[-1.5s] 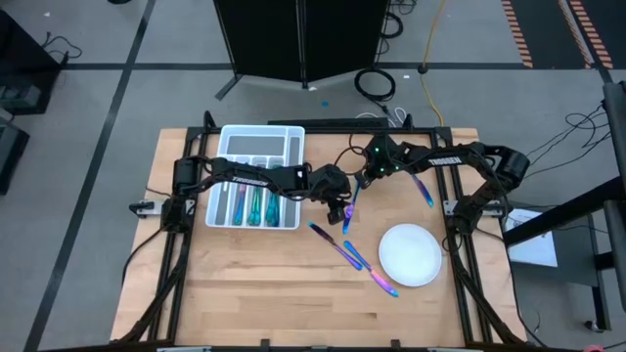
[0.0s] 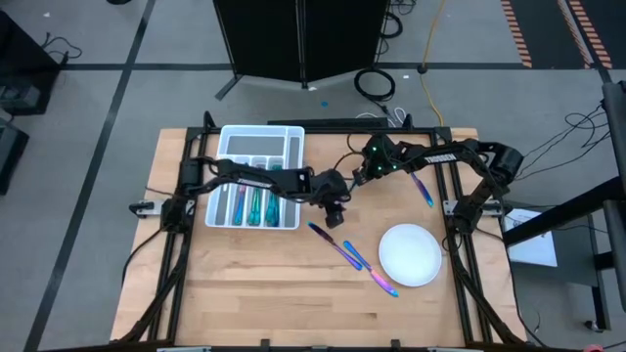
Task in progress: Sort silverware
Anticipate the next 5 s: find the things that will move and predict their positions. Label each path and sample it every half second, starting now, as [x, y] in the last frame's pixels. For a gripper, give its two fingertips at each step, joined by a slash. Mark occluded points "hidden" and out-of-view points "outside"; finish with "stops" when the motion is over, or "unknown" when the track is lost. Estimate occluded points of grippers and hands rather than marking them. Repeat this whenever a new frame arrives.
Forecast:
robot's left gripper: [343, 199]/[346, 209] [338, 195]/[342, 205] [348, 186]/[352, 196] [342, 193]/[347, 203] [342, 194]/[347, 203] [342, 194]/[346, 204] [342, 194]/[346, 204] [342, 194]/[346, 204] [342, 194]/[346, 204] [343, 197]/[344, 201] [343, 196]/[344, 198]

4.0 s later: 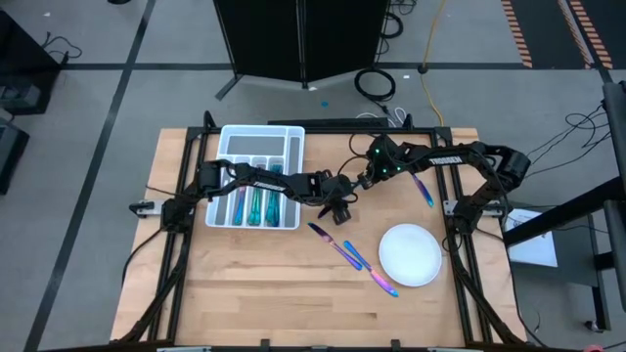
robot's left gripper: [342, 194]/[346, 204] [343, 197]/[344, 201] [343, 196]/[344, 198] [342, 196]/[343, 198] [344, 194]/[345, 196] [344, 187]/[348, 197] [340, 183]/[345, 195] [338, 188]/[341, 197] [338, 190]/[340, 195] stops

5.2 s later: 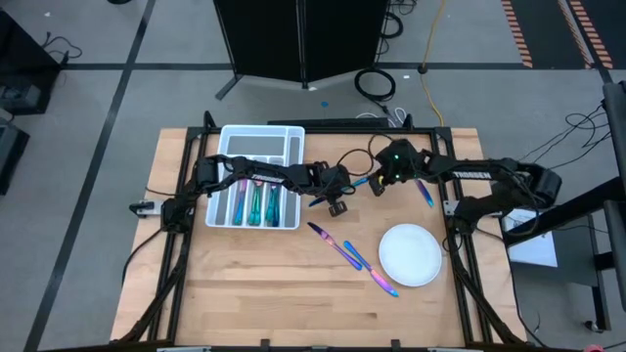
iridescent knife: [339, 192] [339, 192] [339, 195] [337, 196] [334, 198] [332, 199] [338, 196] hidden hidden [258, 203] [242, 206]
robot's left gripper: [339, 189]/[340, 191] [339, 191]/[340, 193] [340, 193]/[340, 195] [341, 194]/[341, 196] [340, 194]/[341, 196] [341, 200]/[341, 201] [346, 198]/[346, 198] [346, 175]/[346, 175] [294, 181]/[294, 181] [256, 175]/[256, 175] [233, 176]/[233, 176]
robot's right gripper: [367, 177]/[367, 177] [364, 180]/[366, 176] [365, 189]/[369, 179] [365, 189]/[366, 186] [364, 194]/[364, 194] [361, 199]/[361, 199] [372, 198]/[373, 193] [377, 184]/[378, 180] [378, 182]/[379, 178] [375, 184]/[376, 180] [364, 178]/[365, 175]

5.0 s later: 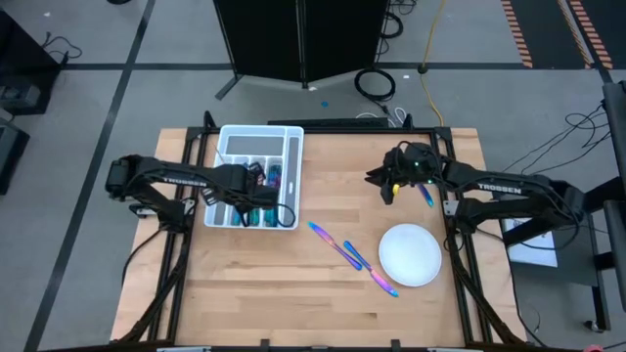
iridescent knife: [242, 206] [243, 208] [243, 209] [244, 209] [245, 209] [244, 213] [244, 218] [244, 221] stops
robot's left gripper: [233, 176]/[233, 176] [231, 184]/[230, 185] [234, 193]/[234, 193] [241, 201]/[240, 201] [239, 204]/[239, 204] [244, 203]/[239, 203] [244, 199]/[239, 199] [247, 212]/[245, 215] [236, 219]/[235, 223] [240, 222]/[239, 226] [243, 224]/[242, 227]

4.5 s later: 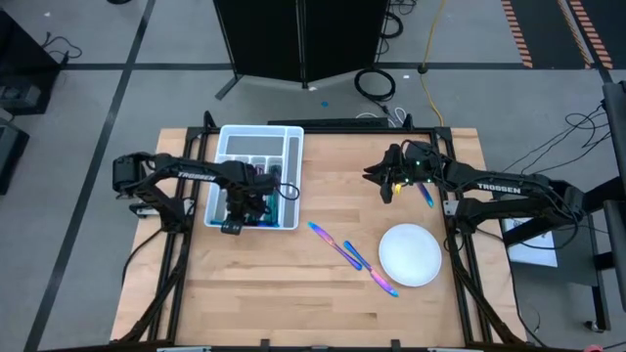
iridescent knife: [245, 224] [245, 224] [245, 224] [245, 224] [246, 224] [246, 224] [246, 221] [245, 211] [244, 199] [243, 192] [241, 192]
robot's left gripper: [240, 222]/[239, 226] [243, 224]/[242, 227] [245, 223]/[245, 223] [246, 217]/[246, 217] [236, 215]/[235, 219] [241, 217]/[239, 225] [237, 222]/[236, 226] [237, 222]/[237, 222] [243, 211]/[243, 211] [240, 195]/[240, 195] [236, 188]/[237, 188]

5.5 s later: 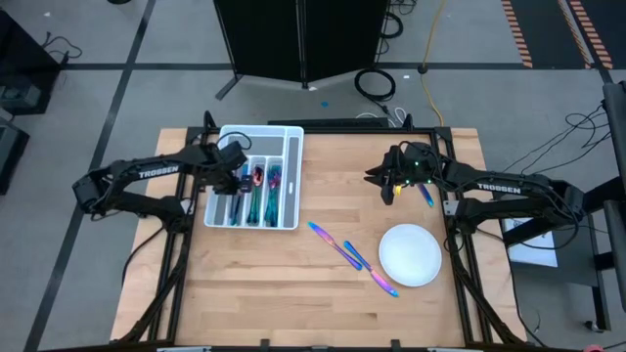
iridescent knife: [335, 245] [335, 245] [335, 245] [335, 245] [335, 245] [335, 245] [335, 245] [335, 245] [329, 250] [323, 255] [317, 260]
robot's left gripper: [234, 194]/[236, 194] [234, 198]/[236, 198] [233, 198]/[237, 198] [237, 191]/[242, 192] [259, 189]/[261, 194] [303, 225]/[301, 232] [316, 236]/[314, 243] [318, 230]/[316, 237] [314, 233]/[312, 240] [287, 243]/[285, 250] [278, 253]/[277, 260]
robot's right gripper: [363, 178]/[364, 174] [362, 177]/[364, 172] [362, 176]/[363, 171] [362, 176]/[363, 171] [361, 173]/[362, 170] [351, 210]/[352, 206] [340, 235]/[341, 230] [332, 249]/[333, 244] [332, 257]/[333, 252] [318, 263]/[319, 258] [308, 260]/[308, 259]

